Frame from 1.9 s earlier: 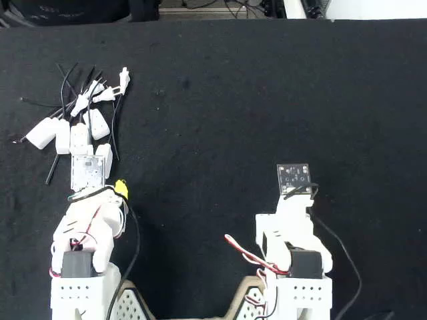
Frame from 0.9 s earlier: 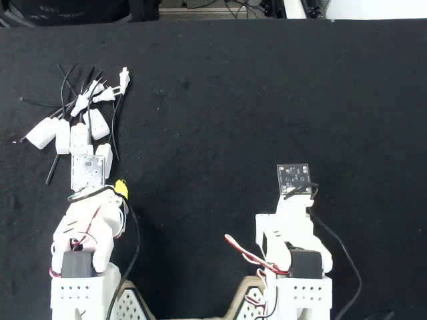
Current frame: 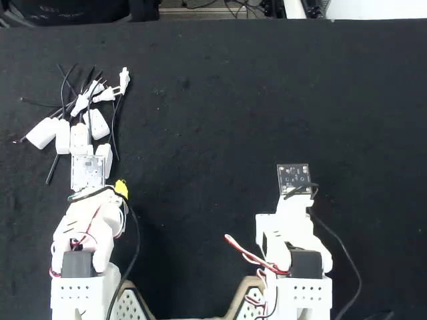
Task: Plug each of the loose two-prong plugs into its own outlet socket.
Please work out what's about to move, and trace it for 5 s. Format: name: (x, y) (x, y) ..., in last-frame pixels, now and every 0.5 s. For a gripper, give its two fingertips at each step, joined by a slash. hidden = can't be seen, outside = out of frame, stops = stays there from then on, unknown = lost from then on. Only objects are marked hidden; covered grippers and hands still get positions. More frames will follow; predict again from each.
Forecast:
left gripper: (97, 181)/(122, 180) (97, 181)/(122, 180) (97, 181)/(122, 180) (97, 181)/(122, 180) (69, 181)/(88, 178) (36, 181)/(48, 176) (26, 181)/(41, 174) (44, 180)/(70, 172) (50, 170)/(77, 163) (62, 166)/(93, 162) (77, 158)/(107, 156)
right gripper: (286, 199)/(295, 199) (286, 199)/(295, 199) (286, 199)/(295, 199) (286, 199)/(295, 199) (286, 199)/(295, 199) (286, 199)/(295, 199) (286, 187)/(295, 186) (286, 161)/(294, 160) (307, 154)/(332, 149) (239, 127)/(263, 122) (211, 172)/(231, 163)

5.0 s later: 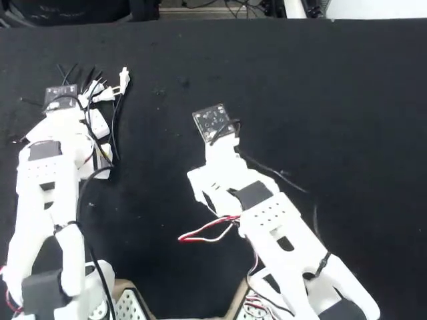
white outlet socket with black cord: (102, 161) (103, 161) (104, 161) hidden (155, 183) (141, 177) hidden hidden hidden hidden (147, 184)
white two-prong plug with black cord: (124, 81) (124, 81) (127, 82) (134, 85) stops
left gripper: (76, 159)/(107, 156) (85, 156)/(113, 154) (98, 159)/(126, 158) (120, 170)/(149, 174) (134, 175)/(163, 180) (106, 167)/(135, 167) (123, 169)/(151, 173) (140, 172)/(168, 178) (139, 175)/(167, 181) (137, 178)/(165, 184) (133, 179)/(161, 185)
right gripper: (211, 172)/(231, 163) (211, 173)/(231, 164) (218, 170)/(238, 162) (231, 161)/(253, 156) stops

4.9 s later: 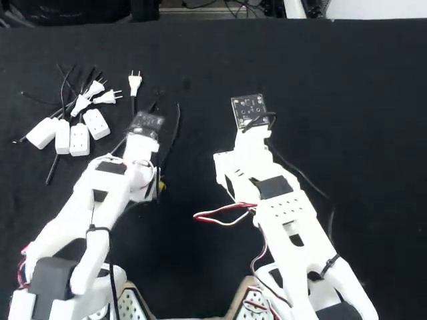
white outlet socket with black cord: (147, 184) (147, 184) (148, 183) (161, 185) (180, 183) (189, 180) (191, 179) (190, 180) (188, 184) stops
left gripper: (136, 180)/(164, 186) (122, 176)/(151, 180) (108, 173)/(137, 175) (119, 176)/(147, 180) (143, 179)/(171, 186) (150, 170)/(178, 174) (144, 149)/(173, 147) (139, 135)/(167, 131) (113, 159)/(135, 159) (99, 165)/(118, 169) (104, 145)/(126, 151)
right gripper: (233, 159)/(254, 155) (235, 159)/(256, 154) (237, 158)/(258, 154) (238, 158)/(259, 154) (239, 155)/(261, 152) (248, 140)/(271, 138) (249, 136)/(272, 134) (243, 139)/(266, 137) (230, 153)/(253, 148) (222, 162)/(243, 156) (220, 162)/(241, 156)

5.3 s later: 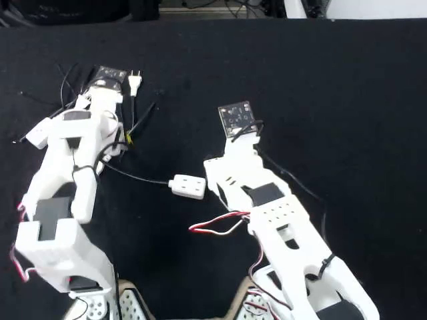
white two-prong plug with black cord: (99, 164) (97, 163) hidden hidden hidden (169, 160) stops
left gripper: (107, 133)/(130, 141) (113, 133)/(125, 136) (110, 136)/(118, 139) (105, 111)/(113, 113) (193, 138)/(201, 143) (189, 143)/(209, 154) (108, 149)/(135, 153) (99, 167)/(127, 164) (92, 167)/(120, 161) (80, 176)/(105, 166) (80, 176)/(105, 166)
right gripper: (219, 163)/(240, 155) (219, 163)/(240, 155) (219, 163)/(240, 155) (237, 158)/(259, 154) (258, 147)/(280, 147) (258, 145)/(280, 145) (218, 162)/(238, 155) (199, 170)/(214, 154) (175, 170)/(181, 149) (169, 169)/(172, 151) (169, 165)/(170, 155)

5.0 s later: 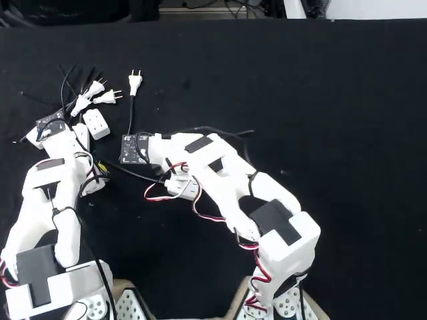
white two-prong plug with black cord: (169, 160) (218, 151) (251, 151) (247, 159) (242, 159) (231, 163) hidden hidden hidden hidden hidden
left gripper: (80, 176)/(105, 166) (80, 176)/(105, 166) (80, 176)/(105, 166) (80, 176)/(105, 166) (80, 176)/(105, 166) (79, 176)/(104, 166) (77, 174)/(103, 164) (75, 172)/(101, 163) (85, 169)/(113, 161) (103, 164)/(132, 159) (109, 162)/(139, 159)
right gripper: (169, 165)/(170, 155) (218, 156)/(222, 147) (250, 156)/(256, 148) (247, 163)/(253, 155) (241, 162)/(247, 155) (224, 168)/(230, 160) (197, 177)/(203, 169) (170, 185)/(176, 178) (152, 193)/(158, 186) (141, 200)/(147, 193) (140, 202)/(146, 194)

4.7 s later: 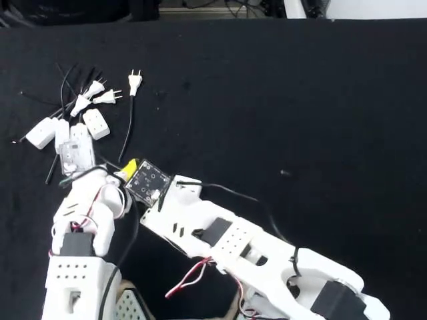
white outlet socket with black cord: (183, 187) (183, 187) (183, 187) (183, 187) hidden hidden hidden hidden hidden (183, 187) (184, 178)
white two-prong plug with black cord: hidden hidden (152, 198) (152, 197) (152, 197) (152, 197) (153, 195) hidden hidden hidden (180, 175)
right gripper: (139, 201)/(145, 194) (141, 202)/(147, 194) (144, 201)/(149, 193) (144, 201)/(149, 192) (144, 201)/(150, 192) (144, 200)/(150, 191) (145, 199)/(151, 190) (155, 196)/(160, 188) (167, 193)/(173, 185) (179, 190)/(185, 182) (182, 179)/(185, 170)

